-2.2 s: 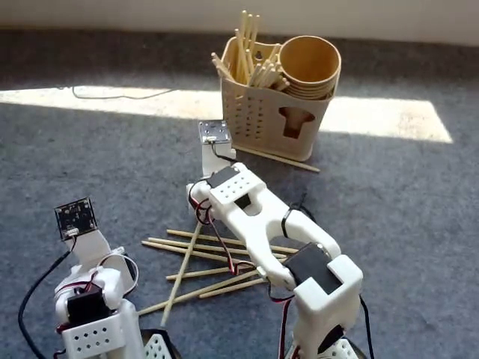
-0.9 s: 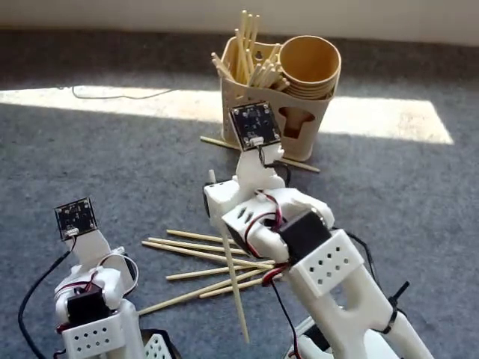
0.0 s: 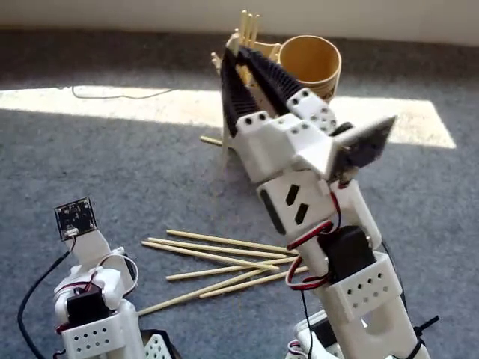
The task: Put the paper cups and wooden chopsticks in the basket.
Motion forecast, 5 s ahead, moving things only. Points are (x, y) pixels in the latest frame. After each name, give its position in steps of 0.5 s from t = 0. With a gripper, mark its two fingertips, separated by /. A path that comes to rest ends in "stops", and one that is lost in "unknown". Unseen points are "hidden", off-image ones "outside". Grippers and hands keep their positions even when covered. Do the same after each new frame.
wooden chopstick: (229, 106) (257, 48) (262, 33) (256, 71) (250, 90) (247, 93) stops
left gripper: (102, 265)/(108, 264) (102, 265)/(108, 264) (102, 265)/(108, 264) (102, 265)/(108, 264) (102, 265)/(108, 264) (102, 265)/(108, 264) (102, 265)/(108, 264) (102, 265)/(108, 264) (102, 265)/(108, 264) (102, 265)/(108, 264) (103, 250)/(109, 250)
right gripper: (228, 49)/(240, 47) (272, 2)/(286, 2) (278, 0)/(290, 0) (268, 26)/(278, 26) (260, 50)/(278, 46) (265, 67)/(289, 61) (283, 109)/(290, 106) (301, 157)/(307, 155) (315, 193)/(320, 191) (319, 209)/(324, 208) (316, 221)/(321, 220)

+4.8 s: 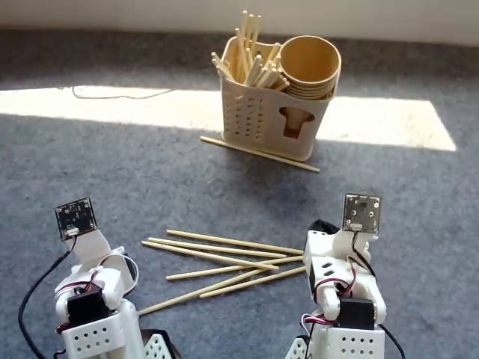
wooden chopstick: (236, 242) (236, 242) (236, 242) (236, 242) (236, 242) (236, 242) (235, 239) (233, 235) (227, 234) (215, 222) (212, 196)
wooden chopstick: (217, 248) (217, 248) (217, 248) (217, 248) (217, 248) (217, 248) (216, 252) (216, 258) stops
wooden chopstick: (210, 255) (210, 255) (210, 255) (210, 255) (210, 255) (210, 255) (211, 259) (211, 263) (209, 267) stops
left gripper: (102, 265)/(108, 264) (106, 228)/(112, 229) (124, 215)/(130, 217) (168, 227)/(175, 236) (207, 233)/(213, 253) (221, 233)/(226, 252) (226, 232)/(229, 246) (228, 232)/(230, 239) (223, 232)/(224, 237) (213, 219)/(215, 224) (208, 195)/(211, 200)
right gripper: (316, 221)/(321, 220) (316, 221)/(321, 220) (329, 222)/(335, 221) (353, 227)/(358, 227) stops

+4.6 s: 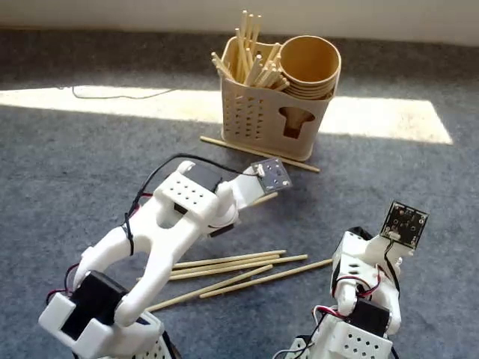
wooden chopstick: (212, 218) (211, 191) (211, 163) (204, 117) (210, 73) (215, 57) (219, 40) (223, 33) (224, 58) (228, 73) (239, 93)
left gripper: (211, 215)/(213, 221) (207, 190)/(211, 195) (204, 165)/(208, 169) (200, 120)/(207, 123) (207, 64)/(216, 69) (210, 38)/(221, 40) (208, 17)/(219, 18) (208, 7)/(218, 7) (213, 37)/(222, 38) (209, 53)/(225, 58) (184, 81)/(228, 87)

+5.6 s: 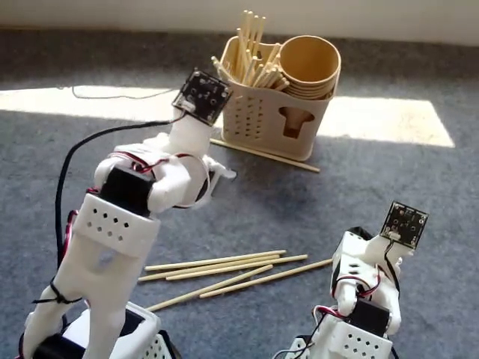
wooden chopstick: (216, 260) (216, 260) (216, 260) (216, 260) (215, 259) (215, 257) (215, 257) (206, 250) (195, 242) (183, 233) (184, 184)
left gripper: (196, 159)/(237, 175) (213, 210)/(244, 232) (219, 240)/(240, 268) (225, 239)/(244, 265) (229, 238)/(244, 257) (231, 237)/(242, 252) (231, 244)/(239, 255) (226, 237)/(233, 246) (220, 227)/(225, 234) (214, 217)/(218, 222) (201, 164)/(208, 168)

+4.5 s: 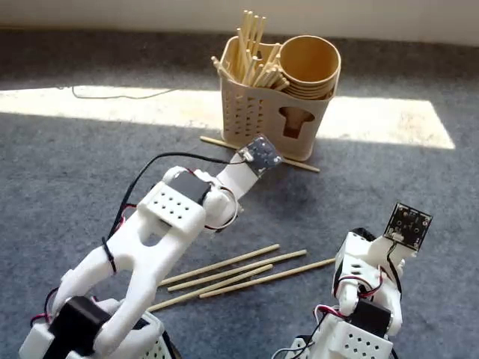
wooden chopstick: (183, 233) (184, 184) (184, 135) (183, 86) (192, 46) (211, 26) (217, 31) (228, 63) (235, 82) (237, 87) (237, 87)
left gripper: (214, 217)/(218, 222) (201, 164)/(208, 168) (188, 112)/(197, 113) (175, 61)/(186, 60) (177, 21)/(190, 19) (195, 0)/(207, 0) (197, 6)/(212, 6) (202, 20)/(226, 20) (185, 37)/(213, 39) (180, 73)/(212, 79) (187, 126)/(217, 136)

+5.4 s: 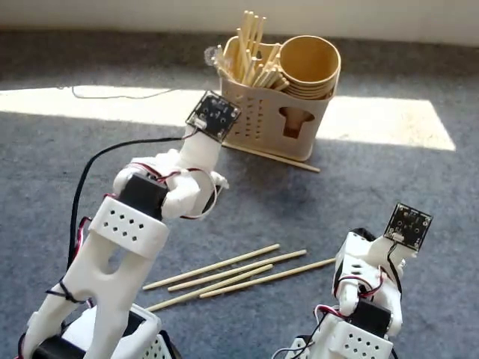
wooden chopstick: (211, 267) (211, 267) (211, 267) (211, 267) (210, 263) (208, 253) stops
wooden chopstick: (237, 271) (237, 271) (237, 271) (237, 271) (236, 265) (231, 250) stops
wooden chopstick: (204, 290) (204, 290) (204, 290) (204, 290) (203, 282) (198, 262) (198, 258) (193, 257) hidden hidden hidden
wooden chopstick: (267, 278) (267, 278) (267, 278) (267, 278) (266, 269) (261, 247) stops
left gripper: (198, 174)/(224, 187) (206, 225)/(227, 243) (210, 248)/(227, 268) (211, 265)/(225, 286) (212, 265)/(224, 285) (209, 239)/(223, 256) (210, 236)/(221, 247) (208, 235)/(214, 241) (204, 228)/(210, 232) (198, 202)/(203, 206) (194, 182)/(199, 186)

